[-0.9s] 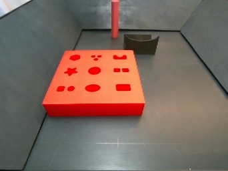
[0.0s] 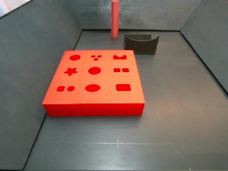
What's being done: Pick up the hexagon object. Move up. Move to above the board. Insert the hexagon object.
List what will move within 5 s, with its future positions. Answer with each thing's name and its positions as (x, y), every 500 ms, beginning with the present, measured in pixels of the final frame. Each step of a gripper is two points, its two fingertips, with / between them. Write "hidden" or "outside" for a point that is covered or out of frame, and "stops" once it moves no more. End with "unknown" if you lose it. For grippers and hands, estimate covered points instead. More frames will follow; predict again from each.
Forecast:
red hexagonal peg: (115, 19) (115, 19) (115, 19) (114, 19) (113, 19) (114, 18) (113, 11) (116, 1) (115, 0) (114, 0) (112, 0)
gripper: outside (124, 4)/(107, 6) (121, 9)/(107, 12) (117, 11)/(110, 13) (116, 12)/(110, 13) (116, 12)/(110, 13) outside/(109, 1) outside outside outside outside

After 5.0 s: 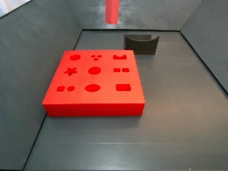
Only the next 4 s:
red hexagonal peg: (112, 0) (112, 0) (91, 2) (71, 12) (61, 23) (64, 26) (67, 30) (70, 33) (69, 36)
gripper: outside outside outside (77, 1)/(62, 0) (67, 14)/(53, 14) (71, 19)/(58, 20) (74, 20)/(61, 21) (76, 21)/(63, 21) (76, 28)/(63, 28)

